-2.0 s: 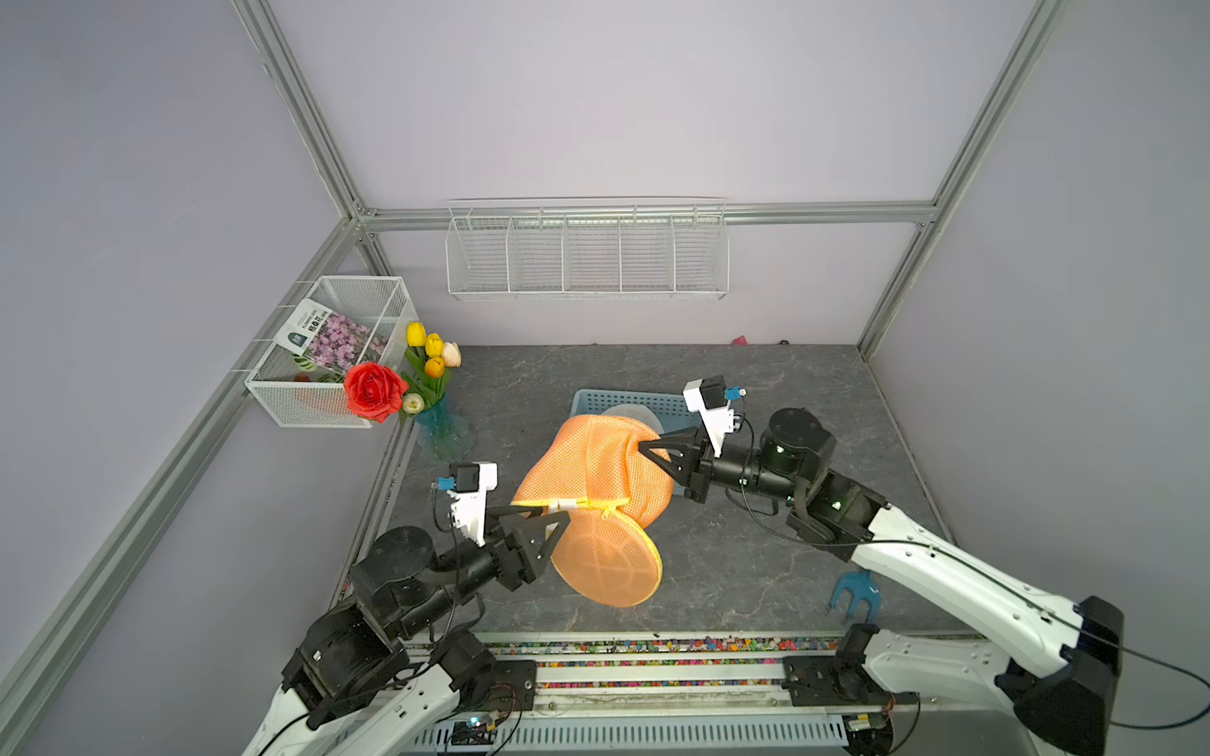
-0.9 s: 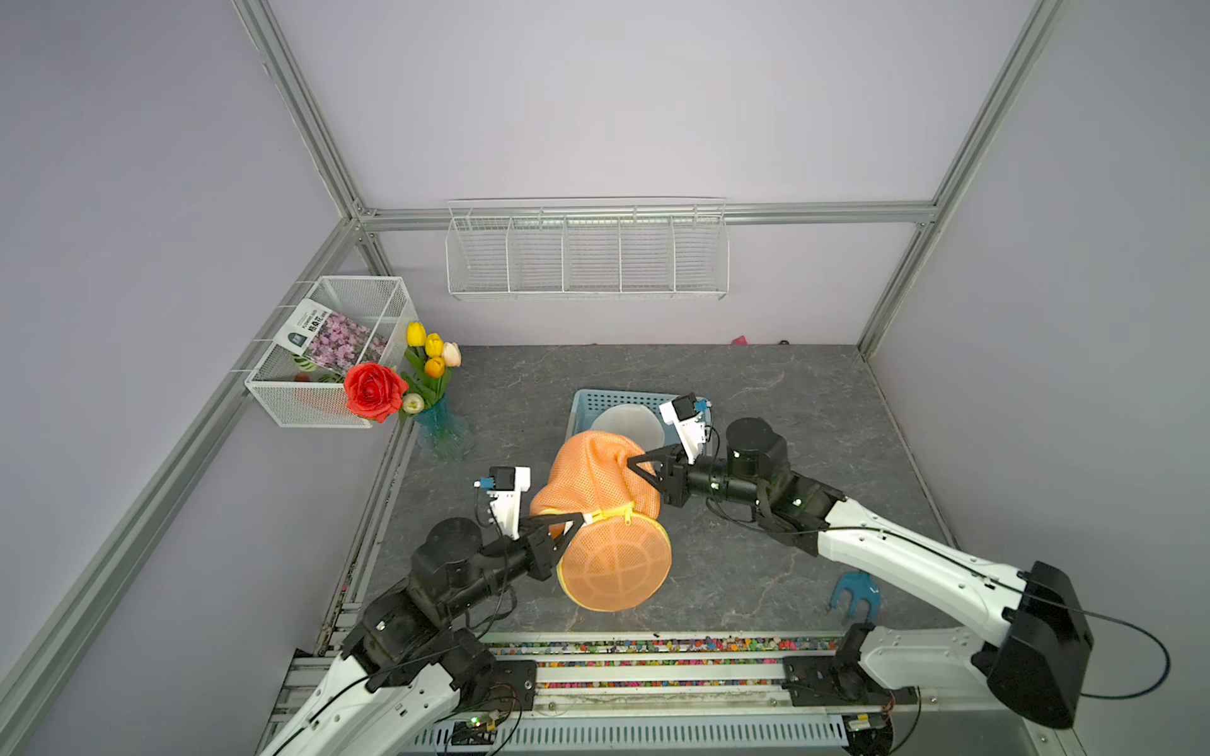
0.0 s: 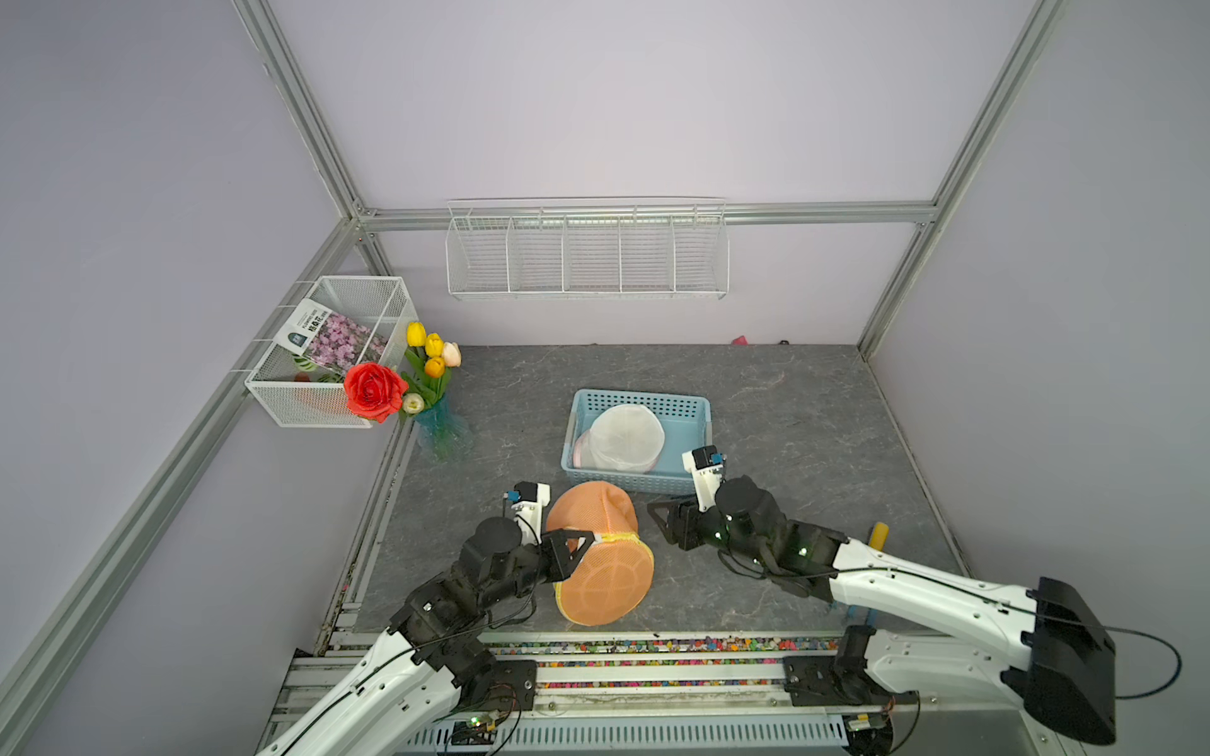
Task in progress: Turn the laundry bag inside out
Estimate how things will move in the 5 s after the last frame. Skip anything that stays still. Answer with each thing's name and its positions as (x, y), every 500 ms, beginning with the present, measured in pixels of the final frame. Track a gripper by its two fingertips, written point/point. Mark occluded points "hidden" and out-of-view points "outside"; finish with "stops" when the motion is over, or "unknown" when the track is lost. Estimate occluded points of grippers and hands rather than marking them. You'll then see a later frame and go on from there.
robot's right gripper: (648, 508)/(669, 502) (638, 529)/(656, 529) (636, 529)/(646, 535) (635, 532)/(642, 539) (632, 535)/(640, 543) (631, 532)/(635, 537) (638, 537)/(639, 537) (670, 553)/(670, 554) (675, 542)/(678, 545) (650, 542)/(663, 554) (634, 536)/(639, 549)

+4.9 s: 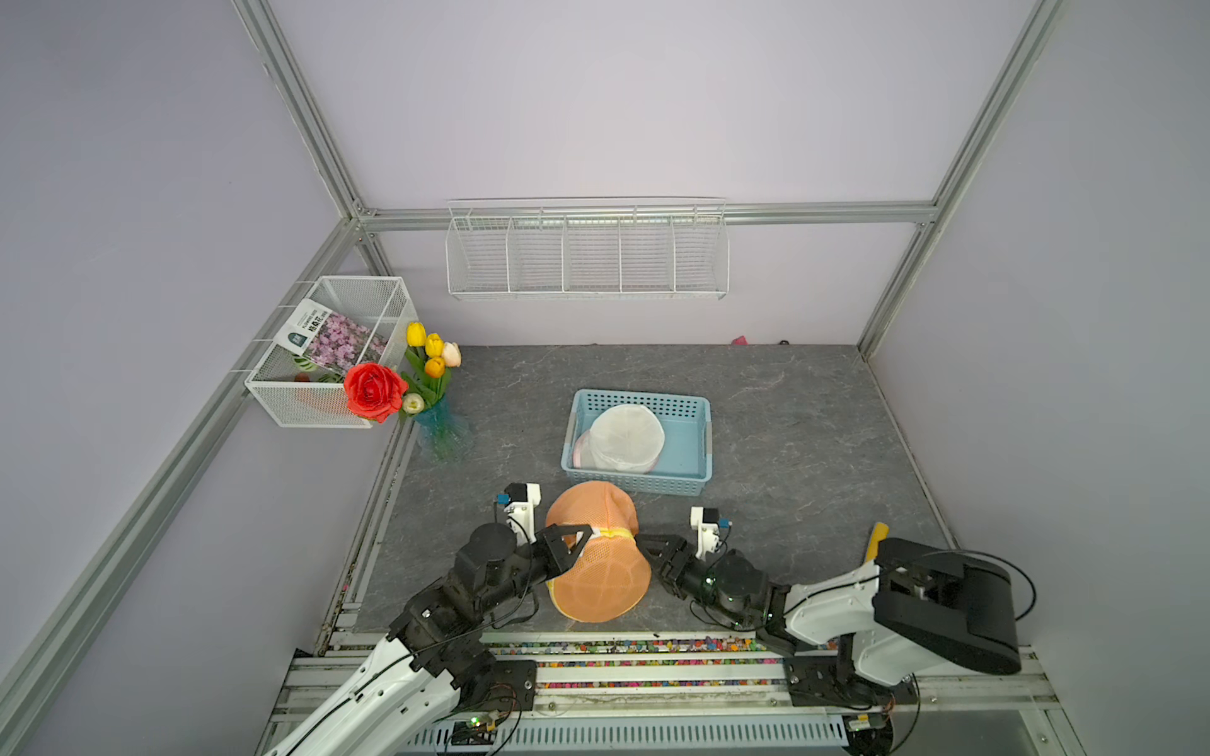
robot's left gripper: (588, 531)/(589, 530) (581, 532)/(583, 532) (593, 533)/(595, 533) (594, 532)/(596, 532) (595, 533)/(596, 533) (595, 533)/(596, 533) (597, 530)/(598, 530) (593, 529)/(595, 529) (578, 544)/(604, 541) (592, 515)/(619, 519) (614, 514)/(640, 518)
robot's right gripper: (635, 538)/(642, 551) (646, 527)/(648, 535) (667, 520)/(689, 518) (657, 548)/(672, 545) (647, 554)/(659, 552) (646, 555)/(654, 554) (643, 557)/(648, 556) (651, 555)/(651, 555) stops

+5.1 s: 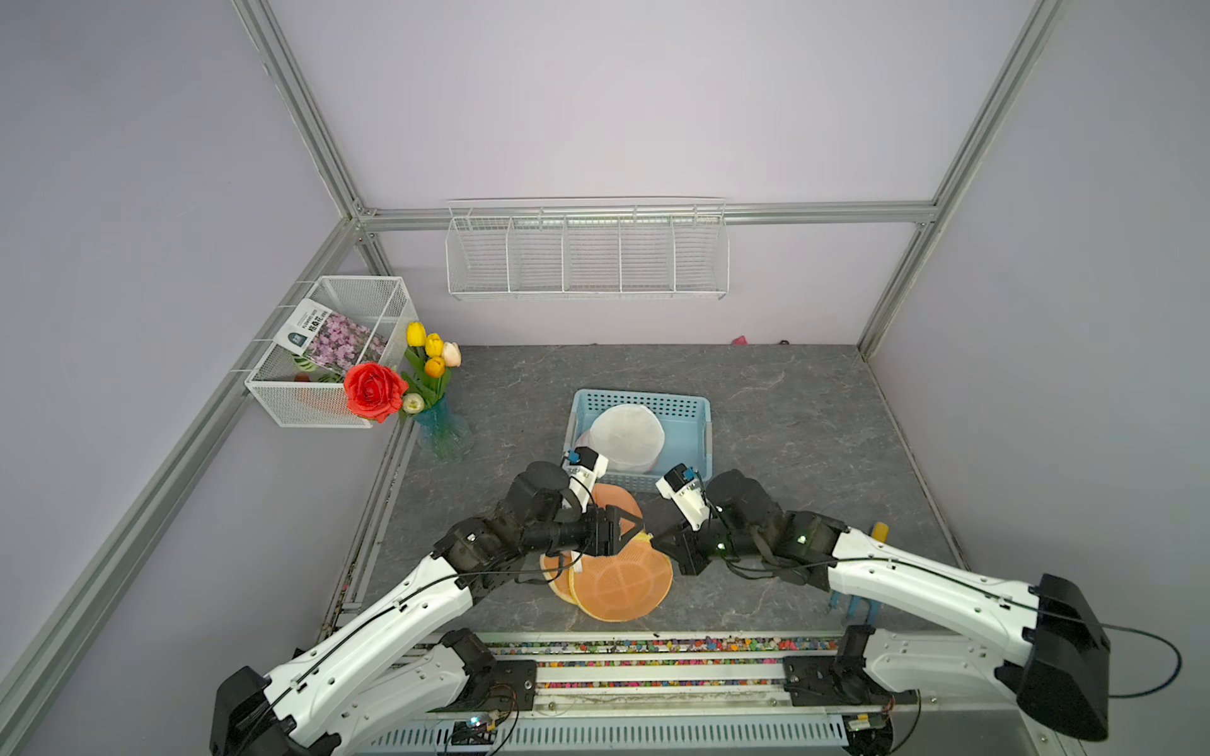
orange mesh laundry bag: (609, 556) (614, 563) (616, 561) (619, 554) (633, 558) (638, 555) (632, 545) (625, 541) (622, 539) (633, 561) (637, 574)
robot's left gripper: (617, 521)/(642, 525) (622, 545)/(644, 549) (623, 547)/(639, 550) (633, 551)/(636, 552) (643, 575)/(646, 576) (628, 567)/(631, 568) (603, 556)/(611, 557) (569, 545)/(599, 545) (617, 461)/(647, 463) (651, 490)/(673, 493) (660, 526)/(681, 532)
robot's right gripper: (652, 543)/(653, 543) (641, 535)/(642, 534) (632, 534)/(632, 534) (636, 533)/(636, 533) (655, 515)/(656, 515) (684, 516)/(685, 516) (684, 517)/(684, 516) (674, 542)/(675, 541) (671, 538)/(672, 538) (676, 529)/(677, 529) (674, 529)/(674, 529)

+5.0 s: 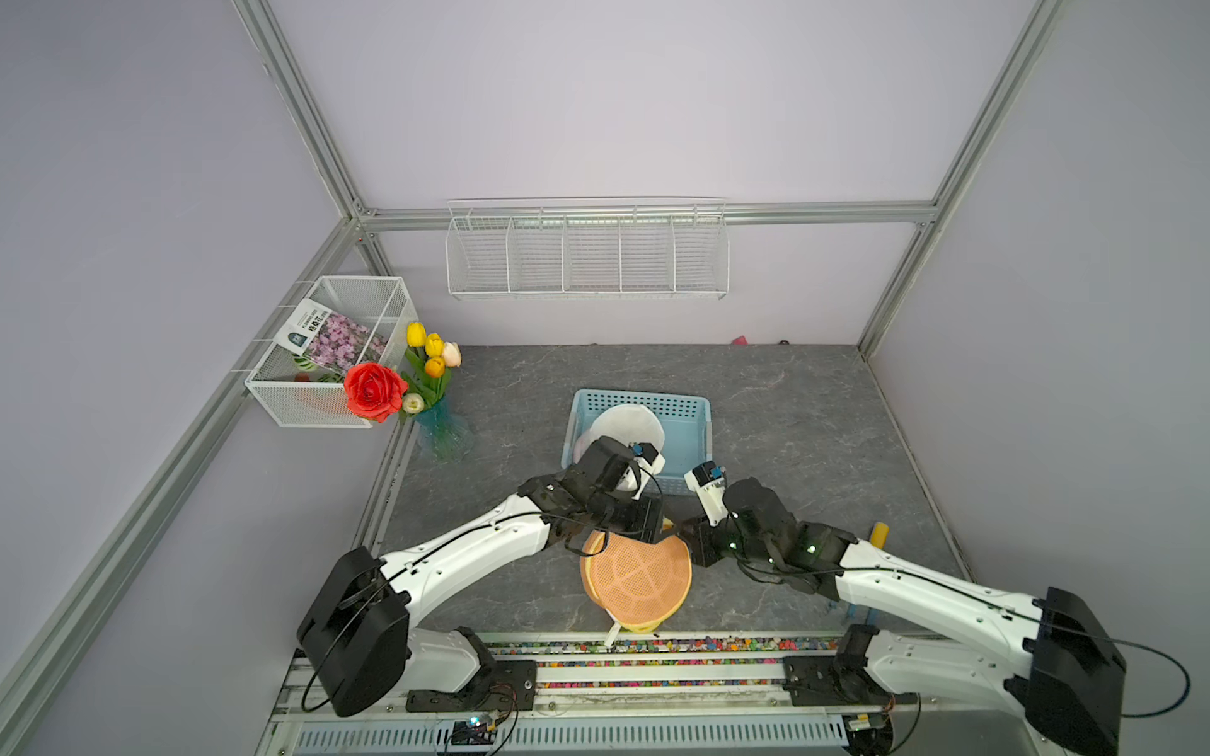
orange mesh laundry bag: (637, 575) (637, 572) (645, 571) (652, 566) (638, 547) (635, 540) (619, 534) (615, 531) (606, 543) (610, 530) (595, 534)
robot's left gripper: (659, 523)/(680, 529) (643, 487)/(668, 493) (650, 508)/(671, 511) (655, 521)/(667, 524) (657, 519)/(659, 519) (629, 505)/(632, 505) (605, 485)/(607, 485) (606, 475)/(608, 475) (603, 483)/(605, 482) (571, 479)/(574, 478) (573, 477)/(576, 476)
robot's right gripper: (674, 529)/(674, 529) (670, 523)/(670, 523) (669, 516)/(669, 516) (668, 512)/(669, 511) (682, 510)/(683, 510) (695, 535)/(696, 534) (677, 548)/(677, 548) (671, 564)/(672, 564) (649, 597)/(649, 597) (658, 584)/(659, 584) (617, 601)/(617, 601)

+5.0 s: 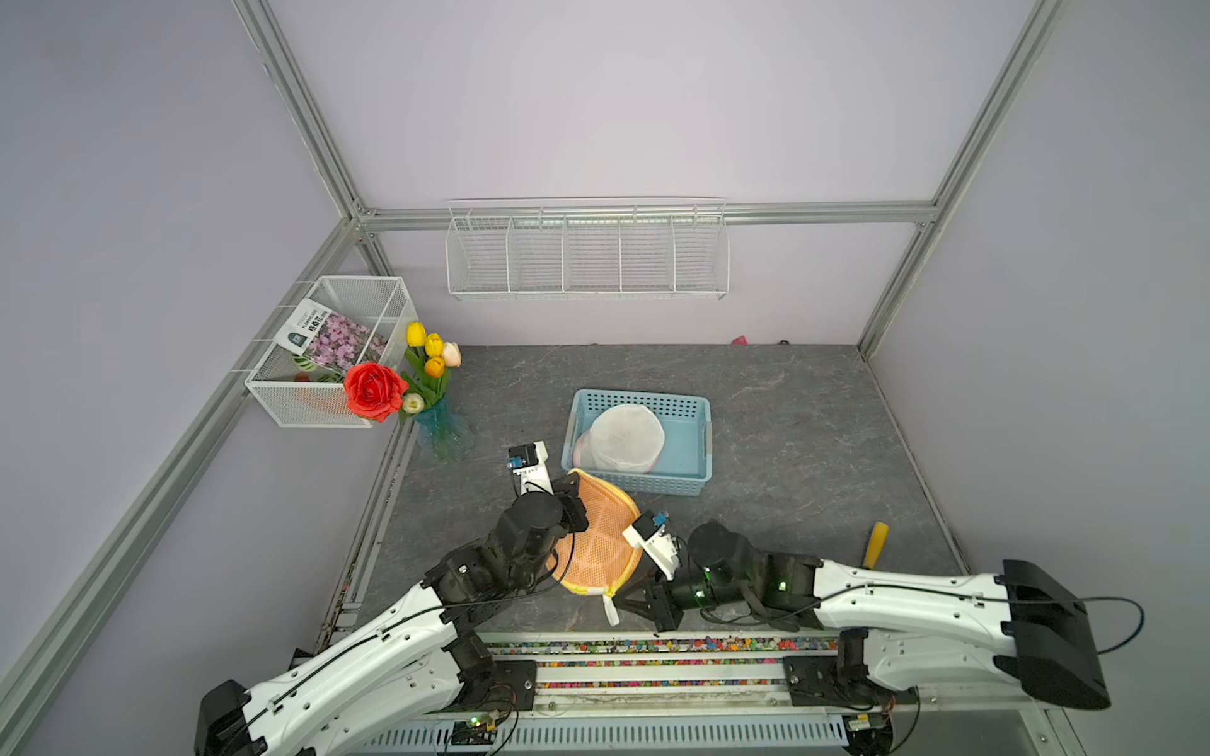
orange mesh laundry bag: (594, 535) (637, 520) (658, 516) (588, 507) (584, 514) (549, 530) (535, 537) stops
white mesh laundry bag with pink trim: (620, 438) (620, 438) (620, 438) (620, 438) (620, 438) (620, 438) (620, 438) (621, 436) (634, 416) (658, 405) (659, 456)
robot's left gripper: (572, 476)/(575, 476) (606, 476)/(609, 476) (624, 486)/(626, 487) (591, 475)/(594, 475) (558, 483)/(560, 482) (486, 534)/(493, 527) (466, 525)/(489, 498) (498, 507)/(521, 487) (527, 495)/(550, 481) (601, 458)/(630, 466) (598, 453)/(625, 461)
robot's right gripper: (614, 603)/(614, 603) (665, 571)/(682, 546) (693, 525)/(717, 505) (740, 520)/(754, 503) (688, 495)/(714, 483) (651, 450)/(681, 447) (643, 431)/(668, 433) (647, 436)/(659, 438) (662, 391)/(663, 391) (686, 406)/(688, 406) (695, 455)/(696, 455)

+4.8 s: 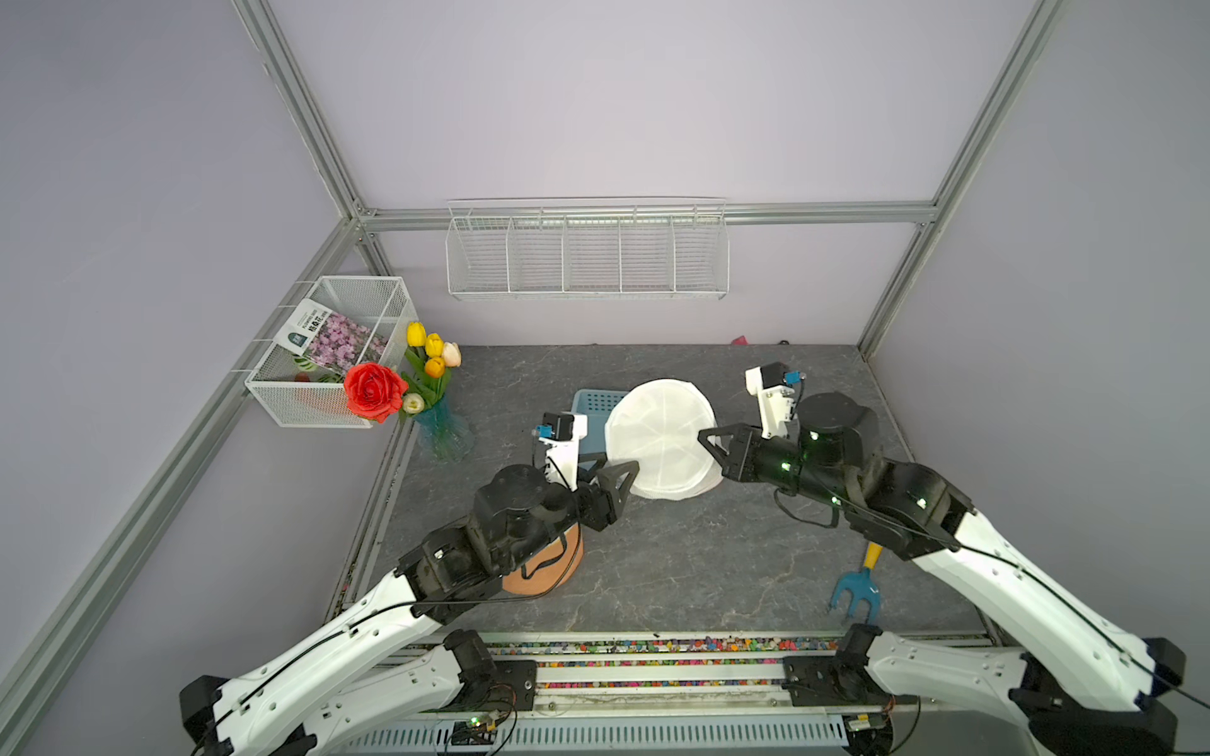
white mesh laundry bag with pink trim: (662, 440) (656, 480) (646, 483) (636, 490) (632, 482) (631, 479) (630, 478) (637, 469) (644, 476) (651, 483) (658, 488)
robot's left gripper: (606, 456)/(637, 466) (608, 470)/(627, 475) (588, 493)/(615, 497) (613, 494)/(615, 494) (607, 482)/(610, 482) (607, 483)/(610, 482) (609, 483)/(611, 482) (579, 483)/(603, 476) (594, 528)/(614, 526) (627, 491)/(647, 490) (643, 487)/(659, 486)
robot's right gripper: (699, 435)/(700, 435) (691, 474)/(692, 474) (685, 477)/(686, 477) (674, 494)/(688, 495) (673, 539)/(694, 512) (628, 531)/(649, 498) (621, 519)/(636, 497) (660, 470)/(662, 469) (685, 454)/(686, 454) (696, 468)/(696, 468) (700, 476)/(700, 476)

